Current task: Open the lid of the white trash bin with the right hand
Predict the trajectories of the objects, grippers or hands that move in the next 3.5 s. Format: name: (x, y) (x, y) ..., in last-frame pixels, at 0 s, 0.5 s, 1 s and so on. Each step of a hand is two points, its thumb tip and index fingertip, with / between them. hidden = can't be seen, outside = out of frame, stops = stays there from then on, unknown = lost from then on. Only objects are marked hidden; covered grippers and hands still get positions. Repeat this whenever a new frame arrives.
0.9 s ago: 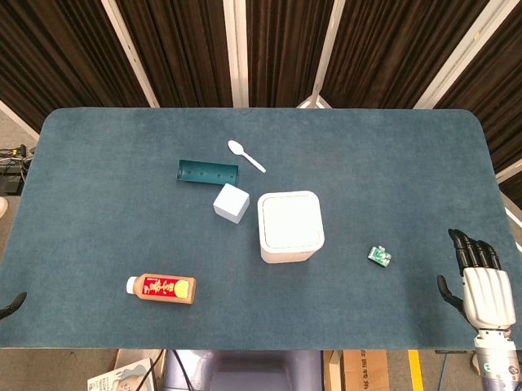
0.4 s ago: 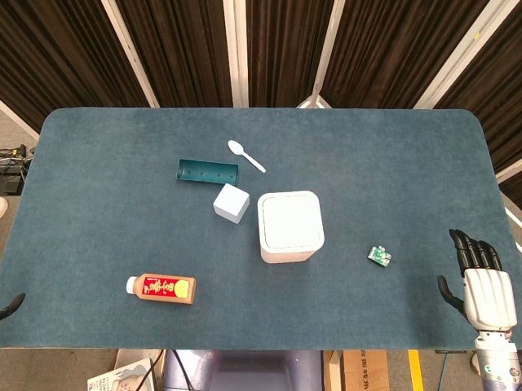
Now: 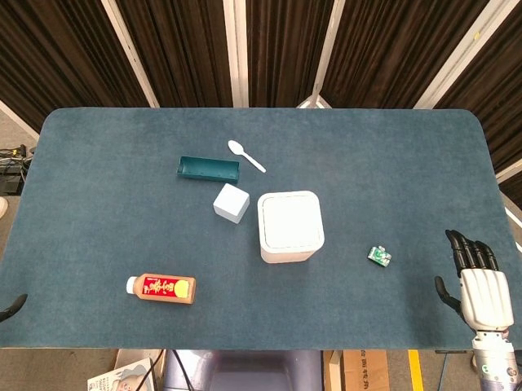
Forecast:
right robot hand: (437, 277)/(447, 231) (396, 268)/(396, 221) (359, 265)/(345, 226) (330, 266)/(311, 233) (321, 265)/(302, 239) (323, 263)/(306, 238) (359, 257)/(351, 219) (413, 267)/(419, 223)

